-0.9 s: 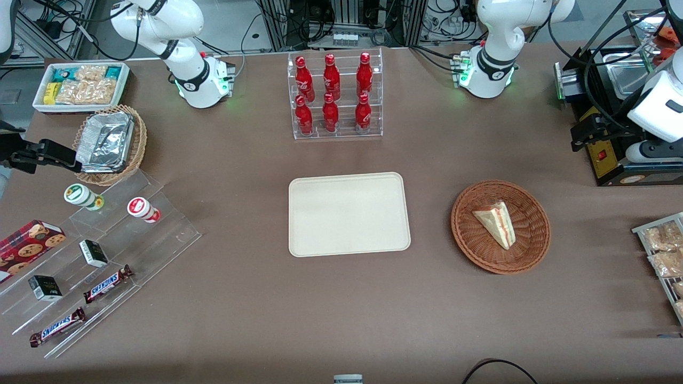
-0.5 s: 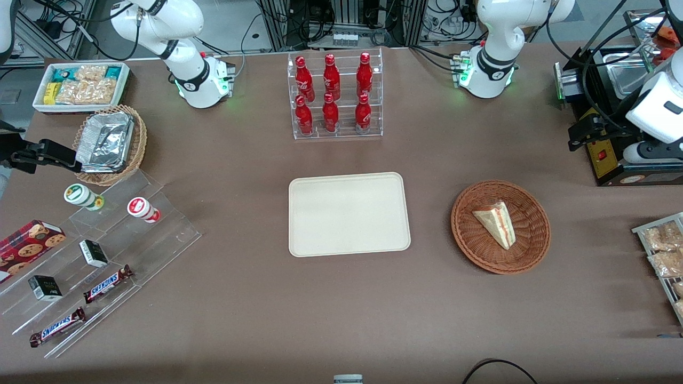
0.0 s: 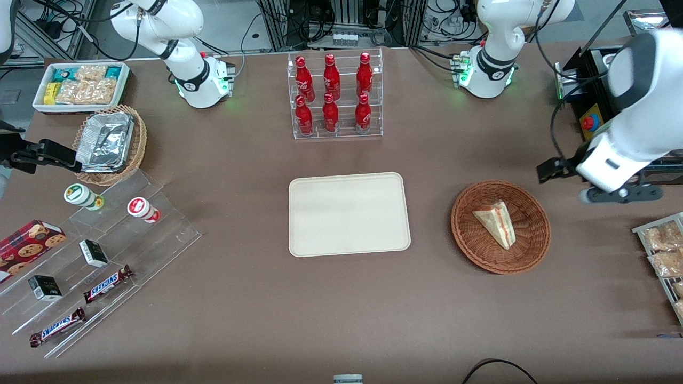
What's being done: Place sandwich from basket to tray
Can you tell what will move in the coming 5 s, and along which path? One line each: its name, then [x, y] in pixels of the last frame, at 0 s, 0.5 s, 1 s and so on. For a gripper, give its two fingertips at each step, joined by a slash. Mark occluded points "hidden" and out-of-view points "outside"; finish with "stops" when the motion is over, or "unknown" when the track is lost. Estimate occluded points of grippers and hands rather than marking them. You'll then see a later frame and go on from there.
triangular sandwich: [496, 223] [496, 223] [497, 224] [497, 224] [497, 226] [503, 219] [466, 209] [403, 205] [370, 211] [350, 213] [349, 210]
gripper: [540, 181]/[579, 179] [505, 206]/[533, 194] [496, 214]/[521, 199] [487, 222]/[509, 209] [489, 221]/[501, 214] [506, 213]/[511, 210] [466, 194]/[473, 192] [387, 186]/[394, 185] [354, 198]/[360, 198] [347, 201]/[352, 201] [342, 201]/[356, 200]

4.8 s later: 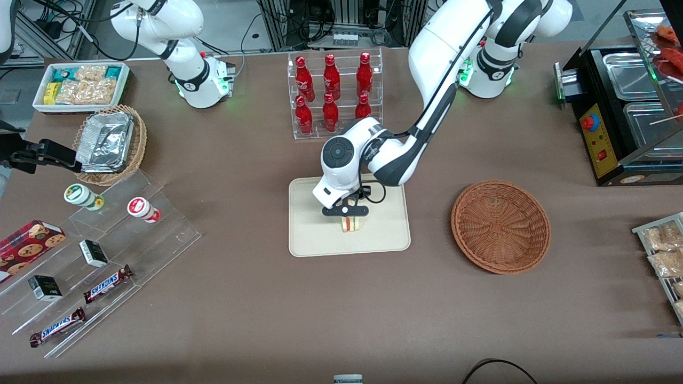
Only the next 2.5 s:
gripper: [346, 200]/[353, 200] [336, 203]/[362, 201] [378, 196]/[414, 188] [438, 197]/[477, 189] [532, 178]/[576, 174] [555, 157]/[600, 155]

